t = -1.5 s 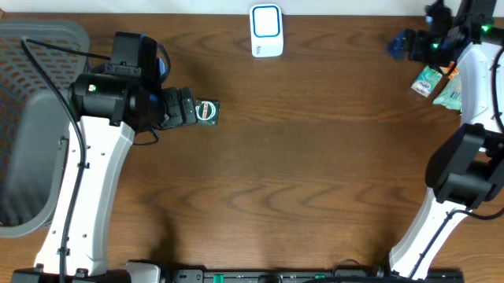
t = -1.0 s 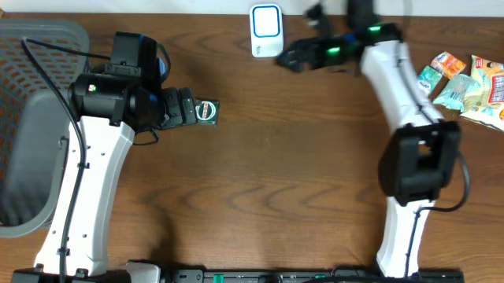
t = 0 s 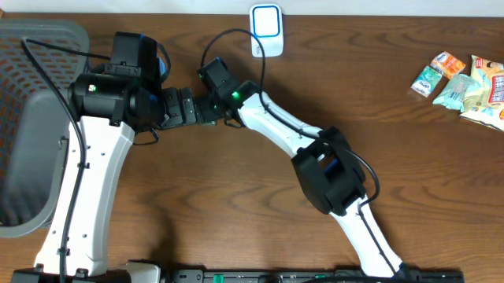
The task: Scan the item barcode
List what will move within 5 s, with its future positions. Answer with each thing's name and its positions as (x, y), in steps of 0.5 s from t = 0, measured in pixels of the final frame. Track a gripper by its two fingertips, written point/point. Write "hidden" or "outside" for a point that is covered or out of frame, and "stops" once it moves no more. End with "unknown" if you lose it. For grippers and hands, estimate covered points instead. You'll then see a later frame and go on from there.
small dark green box with round logo: (206, 112) (221, 114) (235, 116) (235, 117) (235, 117) (238, 114) (253, 96) (260, 73) (261, 64) (261, 61) (258, 56)
robot's right gripper: (195, 111)/(222, 104) (221, 116)/(243, 110) (228, 104)/(253, 98) (221, 110)/(250, 108) (227, 115)/(246, 113) (229, 116)/(248, 114) (243, 89)/(257, 96) (253, 60)/(259, 76) (255, 47)/(260, 65) (256, 46)/(261, 63) (250, 51)/(263, 58)

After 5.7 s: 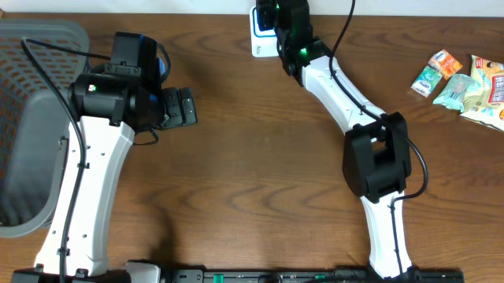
small dark green box with round logo: (265, 16) (265, 19) (285, 19) (359, 22) (396, 47) (433, 73) hidden hidden hidden (448, 83) (448, 83)
robot's right gripper: outside (260, 1)/outside outside (383, 25)/(403, 27) (439, 69)/(478, 77) (446, 39)/(488, 53) (449, 53)/(492, 73) (397, 128)/(439, 146) (384, 145)/(424, 163) (384, 148)/(424, 165) (379, 151)/(419, 164)

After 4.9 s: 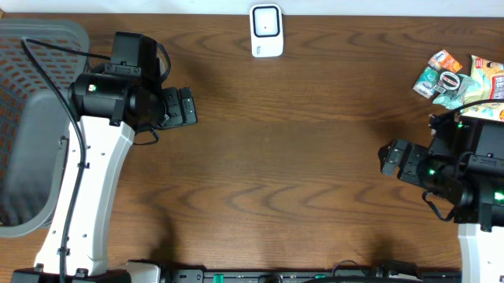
robot's right gripper: (381, 151)/(422, 165) (367, 155)/(407, 156) (354, 162)/(395, 152) (351, 163)/(394, 151) (357, 159)/(400, 152) (358, 162)/(400, 159) (360, 162)/(402, 159) (365, 161)/(408, 160) stops

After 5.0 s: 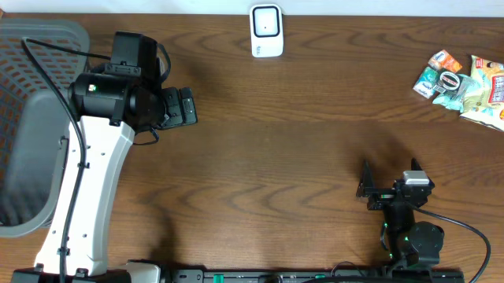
robot's left gripper: (147, 121)/(190, 113) (147, 121)/(190, 114) (147, 121)/(190, 114) (146, 121)/(190, 113) (137, 121)/(183, 113) (122, 129)/(172, 121) (104, 148)/(158, 143) (101, 152)/(156, 147) (104, 173)/(157, 167) (113, 149)/(163, 148) (126, 148)/(174, 156)

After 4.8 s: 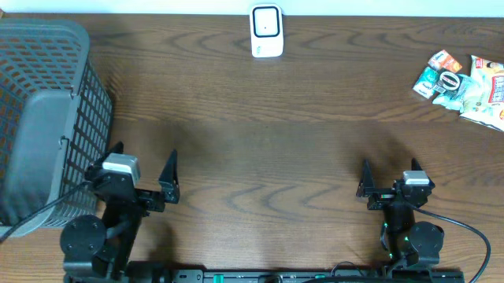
robot's left gripper: (125, 144)/(174, 152) (125, 146)/(173, 153) (122, 148)/(170, 155) (125, 148)/(172, 154) (124, 148)/(171, 153) (130, 160)/(172, 161) (125, 163)/(167, 160) stops

